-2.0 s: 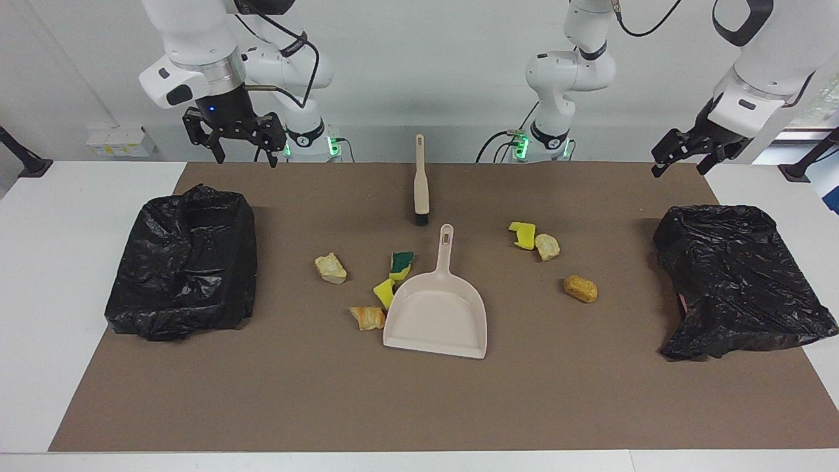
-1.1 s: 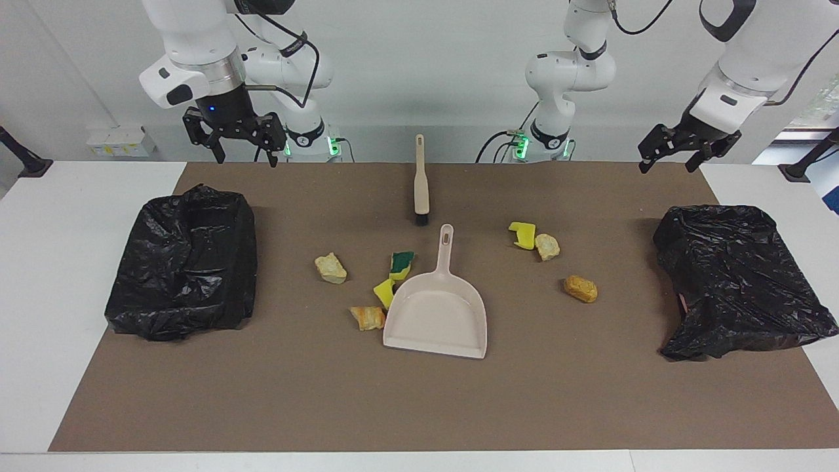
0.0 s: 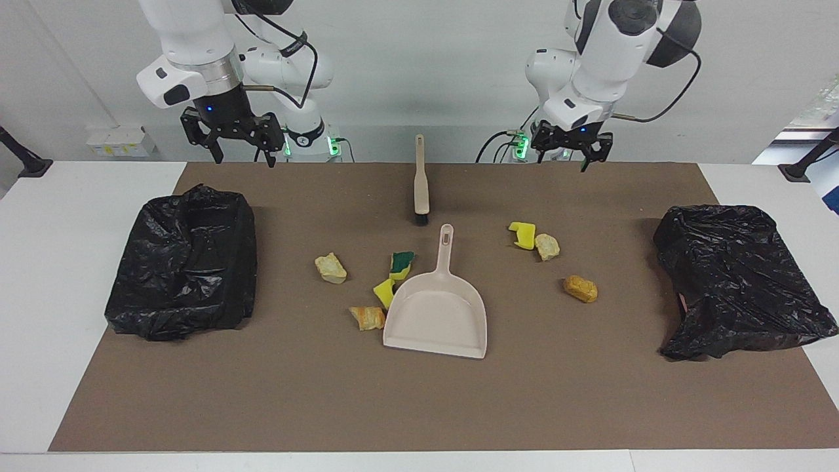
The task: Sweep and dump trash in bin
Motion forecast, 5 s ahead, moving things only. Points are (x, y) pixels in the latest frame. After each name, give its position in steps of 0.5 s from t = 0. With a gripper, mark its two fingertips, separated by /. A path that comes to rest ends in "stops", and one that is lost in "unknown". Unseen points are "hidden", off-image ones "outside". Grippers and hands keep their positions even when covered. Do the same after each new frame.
beige hand brush: (421, 184) (421, 184) (421, 184) (422, 184) (429, 188) (476, 190) (531, 194) (573, 202) (580, 238) (589, 252) (564, 251)
beige dustpan: (437, 309) (437, 309) (437, 309) (437, 309) (437, 309) (437, 309) (437, 309) (437, 309) (437, 309) (439, 308) (464, 299)
golden brown bread roll: (581, 288) (581, 288) (581, 288) (581, 288) (581, 288) (581, 288) (581, 288) (581, 288) (581, 288) (579, 291) (541, 278)
robot's left gripper: (506, 167)/(542, 175) (450, 171)/(482, 178) (413, 161)/(442, 166) (411, 158)/(437, 161) (423, 165)/(431, 166) (468, 154)/(477, 153) (523, 169)/(530, 165) (547, 183)/(554, 179) (558, 213)/(566, 210) (573, 225)/(582, 224) (570, 223)/(579, 226)
robot's right gripper: (222, 161)/(271, 164) (222, 161)/(271, 164) (223, 160)/(272, 164) (226, 161)/(274, 165) (264, 199)/(310, 201) (362, 224)/(404, 227) (410, 242)/(448, 243) (426, 254)/(453, 255) (427, 256)/(451, 256) (435, 255)/(447, 255) (441, 251)/(452, 247)

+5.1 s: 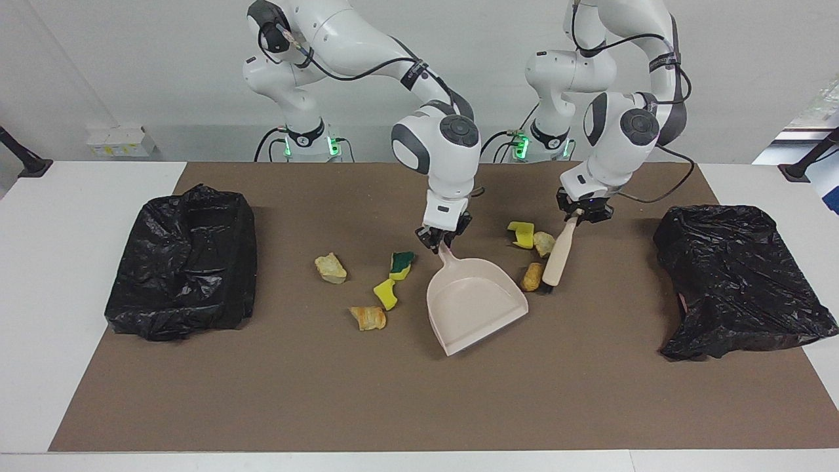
beige hand brush: (558, 250) (549, 244) (564, 240) (572, 230) (565, 221) (541, 225) (510, 231) (480, 238) (500, 241) (512, 235) (492, 218)
beige dustpan: (469, 298) (471, 294) (445, 276) (435, 261) (445, 253) (449, 254) (451, 254) (451, 254) (448, 261) (440, 265) (391, 264)
yellow sponge piece: (522, 233) (511, 229) (510, 229) (509, 228) (509, 228) (501, 227) (482, 225) (460, 225) (470, 236) (464, 240) (419, 235)
pale bread chunk: (544, 244) (535, 235) (533, 234) (532, 233) (532, 233) (522, 234) (494, 240) (459, 249) (444, 255) (434, 261) (390, 260)
golden brown bread roll: (532, 275) (520, 266) (516, 262) (514, 260) (514, 260) (513, 260) (497, 262) (460, 270) (444, 275) (433, 281) (383, 283)
robot's left gripper: (567, 219)/(576, 223) (564, 210)/(572, 215) (573, 210)/(582, 214) (568, 198)/(577, 198) (551, 191)/(559, 189) (527, 198)/(535, 196) (487, 208)/(495, 207) (449, 207)/(457, 207) (483, 212)/(491, 211) (497, 203)/(505, 202) (477, 189)/(486, 188)
robot's right gripper: (436, 251)/(447, 247) (416, 260)/(422, 252) (394, 261)/(397, 251) (383, 258)/(382, 248) (401, 253)/(399, 243) (404, 256)/(402, 247) (404, 257)/(403, 247) (404, 257)/(403, 247) (400, 261)/(399, 251) (383, 266)/(383, 256) (333, 267)/(334, 256)

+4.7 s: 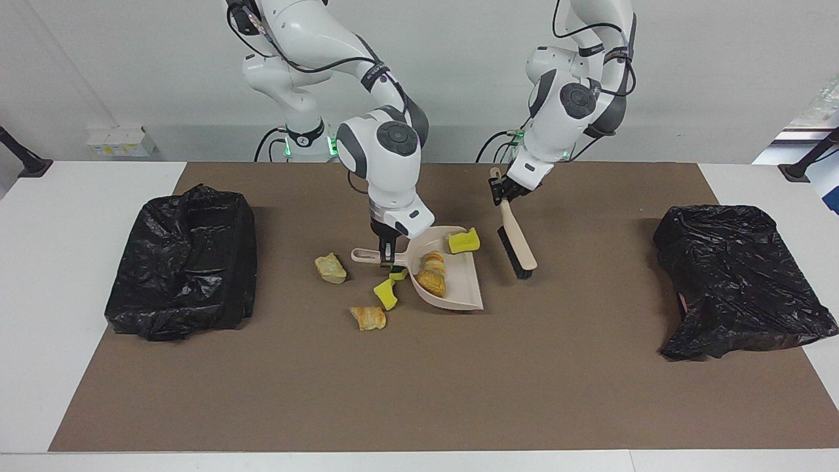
beige hand brush: (514, 233) (481, 210) (463, 197) stops
beige dustpan: (438, 266) (367, 262) (281, 256) (215, 240) (139, 239) (144, 233) (147, 227) (142, 217) (180, 226) (261, 260) (349, 314)
yellow sponge piece: (463, 241) (396, 232) (309, 227) (238, 214) (159, 216) (188, 216) (203, 211) (204, 206) stops
pale bread chunk: (433, 262) (367, 258) (281, 252) (216, 239) (134, 232) (168, 229) (198, 224) (209, 220) hidden hidden (208, 219)
golden brown bread roll: (431, 282) (358, 283) (267, 277) (202, 261) (131, 253) (174, 252) (206, 246) (216, 241) hidden hidden (216, 240)
robot's left gripper: (494, 200)/(502, 200) (467, 181)/(475, 181) (451, 173)/(459, 173) (447, 179)/(474, 176) (486, 215)/(516, 213) (543, 247)/(577, 249) (582, 239)/(621, 240) (609, 222)/(650, 222) (638, 192)/(680, 190) (639, 169)/(681, 168) (646, 169)/(688, 168)
robot's right gripper: (371, 267)/(371, 256) (305, 267)/(307, 255) (196, 257)/(201, 245) (94, 239)/(96, 228) (62, 243)/(62, 231) (70, 232)/(71, 220) (81, 221)/(80, 209) (71, 203)/(70, 189) (110, 202)/(114, 190) (210, 209)/(222, 201) (310, 259)/(324, 254)

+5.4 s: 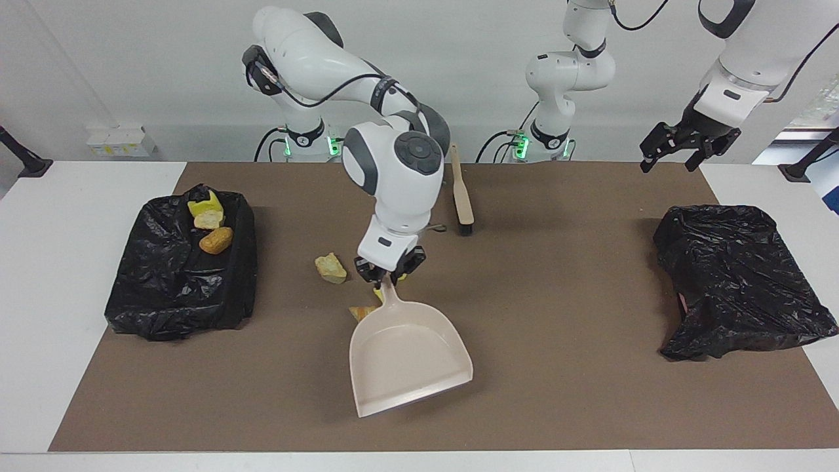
beige hand brush: (461, 194) (461, 194) (461, 194) (461, 194) (461, 194) (461, 194) (461, 194) (461, 194) (461, 194) (458, 191) (430, 182)
beige dustpan: (406, 349) (467, 343) (479, 338) stops
robot's left gripper: (646, 169)/(688, 168) (646, 169)/(688, 168) (646, 169)/(688, 168) (646, 169)/(688, 168) (646, 170)/(688, 168) (644, 171)/(686, 170) (625, 192)/(670, 195) (565, 238)/(609, 246) (494, 266)/(535, 273) (468, 278)/(506, 282) (474, 282)/(488, 283)
robot's right gripper: (383, 287)/(396, 284) (456, 284)/(469, 283) (470, 280)/(482, 280) (469, 280)/(485, 279) (464, 245)/(501, 245) (463, 190)/(496, 190) (448, 183)/(479, 181) (444, 162)/(473, 161) (450, 162)/(464, 161) (453, 160)/(461, 160) (403, 140)/(413, 141)

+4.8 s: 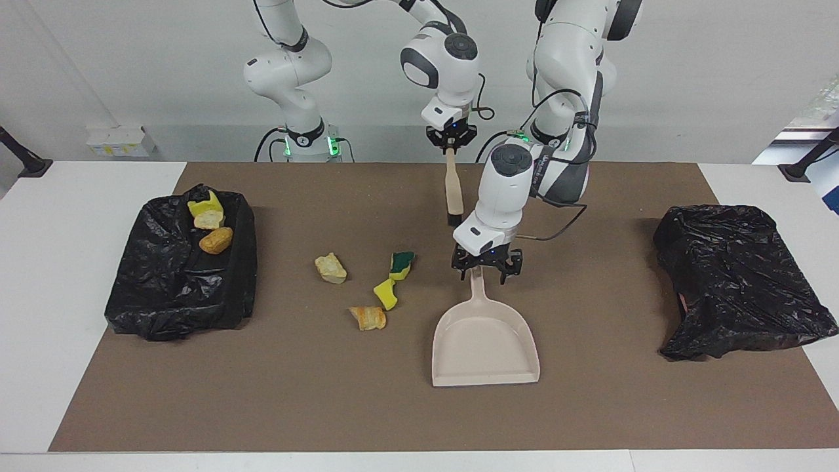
beige hand brush: (452, 185) (392, 177) (331, 204) (293, 242) (297, 249) (340, 251) (402, 249) (430, 246) (370, 290) (338, 320) (373, 305)
beige dustpan: (484, 336) (481, 336) (490, 343) (512, 309) (513, 295) (493, 275) (477, 268) (472, 266) (471, 270) stops
pale bread chunk: (330, 267) (330, 267) (330, 267) (330, 267) (330, 267) (361, 271) (425, 266) (454, 264) (453, 269) stops
green and yellow sponge piece: (401, 265) (401, 265) (401, 265) (401, 265) (401, 265) (401, 265) (448, 256) (470, 252) (470, 255) stops
yellow sponge piece: (384, 292) (384, 292) (384, 292) (384, 292) (384, 292) (384, 292) (413, 301) (425, 304) stops
striped croissant piece: (368, 317) (368, 317) (368, 317) (368, 317) (368, 317) (368, 317) (368, 317) (368, 317) (368, 317) (377, 315) (400, 310)
robot's left gripper: (468, 280)/(494, 282) (481, 284)/(493, 286) (520, 283)/(533, 287) (550, 262)/(560, 270) (552, 248)/(558, 258) (530, 245)/(533, 256) (519, 246)/(522, 256) stops
robot's right gripper: (430, 145)/(439, 146) (357, 149)/(367, 150) (296, 177)/(306, 178) (287, 199)/(297, 200) (318, 206)/(327, 206) (361, 208)/(370, 206) (414, 207)/(423, 205) (403, 212)/(413, 210) (334, 253)/(344, 252) (324, 274)/(334, 273) (397, 239)/(406, 236)

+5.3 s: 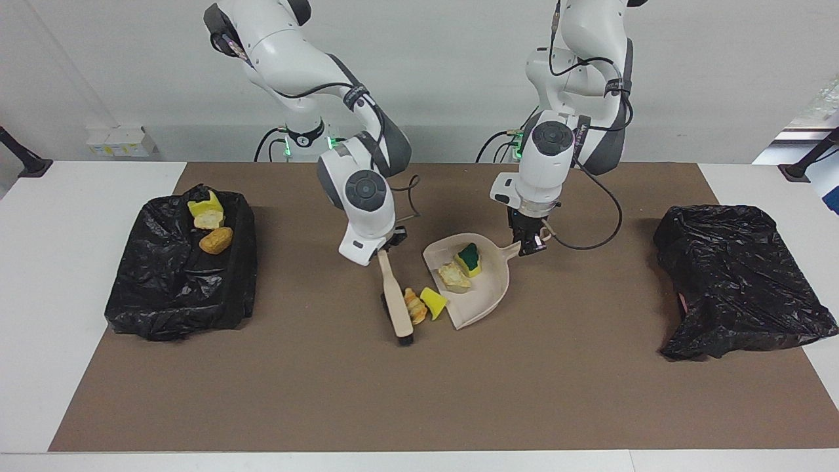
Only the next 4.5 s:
beige hand brush: (395, 296) (444, 260) (435, 244) (436, 219) (438, 197) stops
beige dustpan: (471, 275) (469, 275) (483, 278) (553, 270) (631, 259) (689, 245) (746, 242) (781, 245) (790, 246) (800, 234)
pale bread chunk: (454, 275) (467, 281) (469, 287) (537, 279) (615, 268) (672, 255) (723, 256) (739, 266) (732, 271) (732, 271)
green and yellow sponge piece: (468, 260) (473, 254) (484, 259) (553, 251) (630, 240) (685, 226) (741, 223) (767, 230) (768, 235) (778, 224)
yellow sponge piece: (433, 303) (484, 293) (491, 298) (564, 291) (645, 281) (705, 266) (760, 263) (769, 279) (752, 295) (752, 295)
striped croissant piece: (414, 307) (480, 264) (486, 271) (557, 264) (636, 254) (693, 241) (743, 240) (742, 263) (717, 286) (717, 286)
robot's left gripper: (515, 247)/(521, 256) (524, 253)/(528, 262) (561, 259)/(566, 269) (617, 251)/(623, 262) (687, 242)/(693, 253) (760, 220)/(768, 230) (824, 211)/(833, 221) outside outside outside
robot's right gripper: (419, 222)/(428, 218) (409, 209)/(418, 206) (423, 176)/(433, 175) (433, 153)/(442, 153) (430, 162)/(439, 162) (432, 164)/(441, 164) (422, 182)/(454, 182) (396, 192)/(433, 192) (379, 192)/(417, 192) (325, 177)/(368, 179)

